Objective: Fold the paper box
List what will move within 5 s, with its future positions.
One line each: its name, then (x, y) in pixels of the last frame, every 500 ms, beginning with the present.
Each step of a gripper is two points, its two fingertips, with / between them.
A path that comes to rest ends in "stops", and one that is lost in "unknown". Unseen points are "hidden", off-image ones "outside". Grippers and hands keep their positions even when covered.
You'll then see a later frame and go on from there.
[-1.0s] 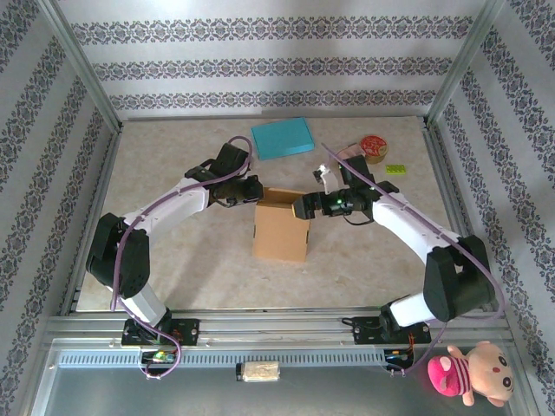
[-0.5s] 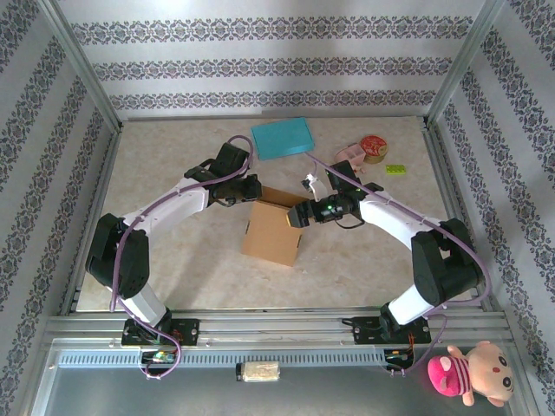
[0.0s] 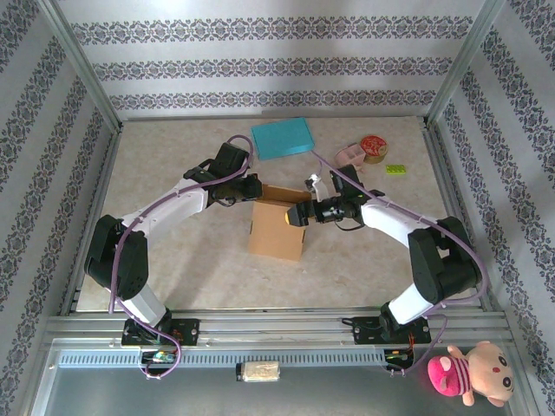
brown cardboard box: (280, 222) (277, 220) (277, 209) (271, 202) (266, 196) (265, 193) stops
robot's left gripper: (257, 192)/(260, 192) (256, 191)/(258, 191) (254, 181)/(261, 180) (235, 161)/(257, 162) (218, 166)/(236, 158) (234, 178)/(247, 170) (239, 176)/(248, 170) stops
robot's right gripper: (287, 218)/(304, 216) (286, 214)/(295, 213) (285, 203)/(295, 198) (281, 191)/(291, 180) (278, 199)/(286, 182) (276, 203)/(287, 182) (280, 191)/(295, 171) (281, 182)/(299, 169) (295, 150)/(310, 159) (293, 169)/(301, 173) (295, 179)/(301, 182)

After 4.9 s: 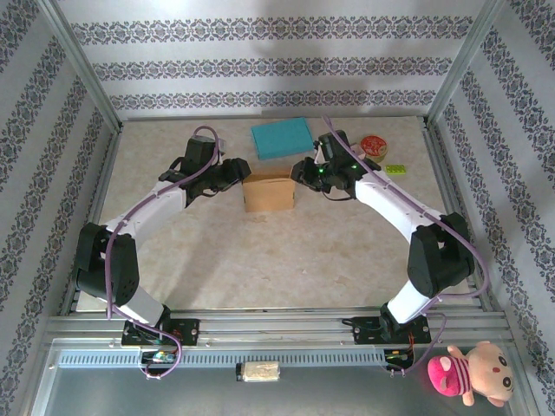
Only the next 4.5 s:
brown cardboard box: (269, 192) (268, 191) (268, 190) (267, 189) (267, 190) (271, 201) (274, 208) stops
robot's left gripper: (241, 177)/(249, 172) (240, 177)/(249, 172) (238, 178)/(244, 176) (233, 182)/(245, 176) (237, 188)/(244, 183) (238, 200)/(245, 196) (204, 207)/(232, 206) (147, 211)/(179, 208) (161, 199)/(190, 198) (168, 193)/(196, 195)
robot's right gripper: (294, 176)/(300, 179) (294, 157)/(307, 165) (286, 172)/(300, 176) (286, 172)/(300, 175) (286, 173)/(300, 176) (288, 194)/(298, 195) (314, 192)/(340, 195) (363, 191)/(393, 195) (359, 191)/(388, 192) (360, 190)/(390, 191)

